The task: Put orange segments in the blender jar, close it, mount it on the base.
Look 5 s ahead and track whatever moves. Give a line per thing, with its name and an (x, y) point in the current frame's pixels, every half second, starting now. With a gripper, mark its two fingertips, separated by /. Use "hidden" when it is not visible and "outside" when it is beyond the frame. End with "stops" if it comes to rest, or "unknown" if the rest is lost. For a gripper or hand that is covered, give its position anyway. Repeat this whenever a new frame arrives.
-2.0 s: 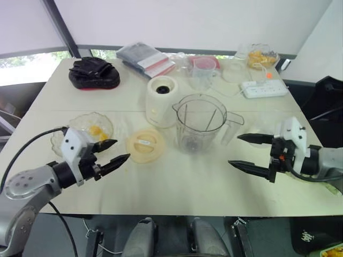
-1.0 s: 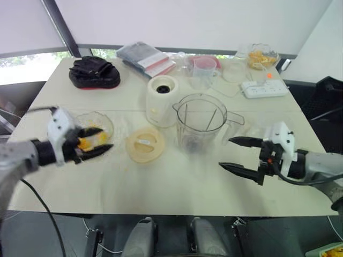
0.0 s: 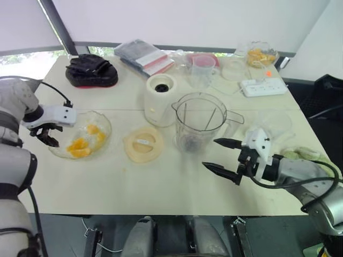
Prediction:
orange segment: (100, 139) (100, 139) (99, 139) (100, 138) (101, 138) (102, 137) (103, 134) stops
left gripper: (59, 147)/(62, 130) (66, 151)/(65, 136) (76, 147)/(71, 134) (81, 147)/(75, 135) (82, 147)/(78, 139) (83, 143)/(81, 139) (86, 138)/(84, 134) (89, 133)/(87, 128) (92, 141)/(90, 127) (85, 149)/(84, 134) (78, 157)/(78, 144)
right gripper: (202, 163)/(213, 140) (196, 164)/(207, 141) (196, 165)/(206, 142) (195, 165)/(206, 142) (195, 164)/(206, 142) (194, 164)/(206, 141) (193, 164)/(204, 142) (192, 165)/(202, 142) stops

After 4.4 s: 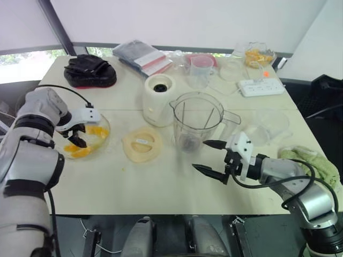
orange segment: (82, 152) (84, 152) (87, 148) (91, 145) (93, 145) (94, 144) (95, 143) (97, 143) (98, 142) (100, 140) (103, 138)
left gripper: (87, 147)/(86, 132) (77, 158)/(77, 143) (81, 153)/(81, 144) (85, 150)/(84, 144) (88, 151)/(86, 142) (95, 149)/(93, 138) (98, 148)/(95, 138) (98, 148)/(94, 139) (99, 148)/(95, 139) (101, 147)/(97, 139) (103, 145)/(100, 140)

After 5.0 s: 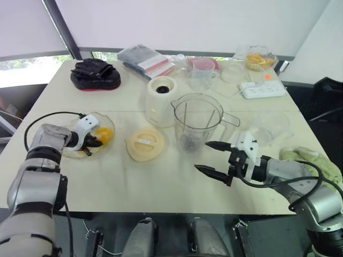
orange segment: (103, 138) (101, 138) (100, 119) (99, 100) (105, 66) (185, 47) (204, 88) (197, 126) (195, 134) stops
left gripper: (103, 145)/(100, 140) (103, 144)/(101, 142) (103, 126)/(101, 124) (103, 109)/(101, 106) (108, 78)/(106, 74) (184, 57)/(182, 50) (200, 95)/(198, 86) (195, 110)/(200, 86) (187, 91)/(185, 64) (169, 108)/(162, 82) (167, 127)/(159, 102)
right gripper: (194, 165)/(205, 143) (193, 165)/(205, 143) (193, 165)/(204, 143) (193, 164)/(203, 142) (193, 163)/(203, 141) (196, 163)/(210, 144) (202, 167)/(219, 150) (202, 164)/(220, 148) (208, 162)/(227, 147) (235, 151)/(261, 141) (258, 144)/(281, 139)

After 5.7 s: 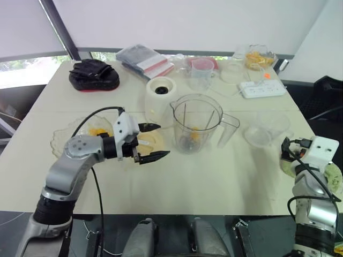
clear plastic measuring jug: (268, 128) (268, 129) (269, 131) (274, 128) (277, 82) (256, 64) (239, 67) (227, 75) (220, 86) (235, 81) (247, 96)
left gripper: (170, 152)/(161, 126) (170, 151)/(160, 126) (169, 149)/(159, 125) (168, 149)/(158, 125) (169, 137)/(157, 115) (171, 134)/(158, 113) stops
right gripper: (287, 137)/(303, 139) (288, 136)/(299, 135) (291, 134)/(296, 131) (296, 126)/(301, 123) (303, 80)/(309, 77) (279, 47)/(285, 43) (262, 41)/(266, 37) (247, 44)/(250, 40) (233, 54)/(236, 50) (254, 65)/(259, 62) (268, 89)/(273, 85)

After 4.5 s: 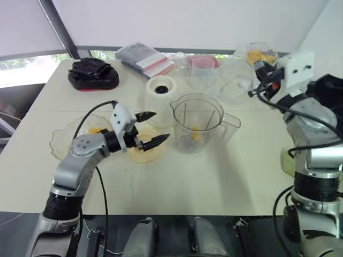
clear plastic measuring jug: (235, 81) (247, 96) (260, 112) (272, 124) (272, 124) (271, 125) (271, 125) (271, 125) (271, 125) (275, 127) (275, 127)
left gripper: (170, 134)/(156, 113) (169, 134)/(156, 113) (168, 134)/(155, 113) (167, 134)/(154, 113) (167, 135)/(154, 114) (167, 135)/(153, 114) (168, 135)/(154, 115) (165, 134)/(152, 113) (147, 133)/(141, 111) (137, 147)/(141, 129) (137, 152)/(142, 139)
right gripper: (254, 65)/(259, 62) (268, 89)/(273, 85) (282, 110)/(288, 107) (294, 126)/(300, 123) (292, 129)/(300, 126) (290, 131)/(300, 128) (286, 134)/(298, 132) (277, 145)/(289, 144) (240, 156)/(249, 152) (219, 157)/(227, 150) (214, 157)/(223, 151)

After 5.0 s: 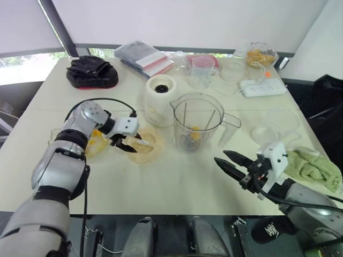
orange segment: (196, 134) (196, 134) (196, 134) (196, 134) (194, 134) (193, 134) (192, 134) (192, 133) (190, 133) stops
clear plastic measuring jug: (275, 127) (276, 128) (277, 130) (277, 129) (274, 128) (273, 127) (272, 126) (271, 125) (270, 125) stops
beige blender lid: (144, 145) (144, 145) (146, 145) (148, 142) (150, 123) (151, 106) (159, 92) (168, 79) (186, 84) (193, 101) (195, 107)
left gripper: (137, 152)/(142, 139) (142, 149)/(146, 137) (147, 145)/(148, 140) (150, 143)/(152, 137) (151, 124)/(151, 117) (150, 108)/(151, 100) (158, 95)/(158, 86) (166, 82)/(166, 71) (186, 88)/(186, 77) (193, 103)/(195, 94) (195, 110)/(198, 100)
right gripper: (214, 157)/(223, 151) (212, 159)/(221, 153) (212, 158)/(221, 152) (214, 159)/(223, 154) (219, 151)/(240, 144) (222, 139)/(243, 134) (221, 132)/(237, 128) (221, 125)/(231, 121) (219, 122)/(228, 119) stops

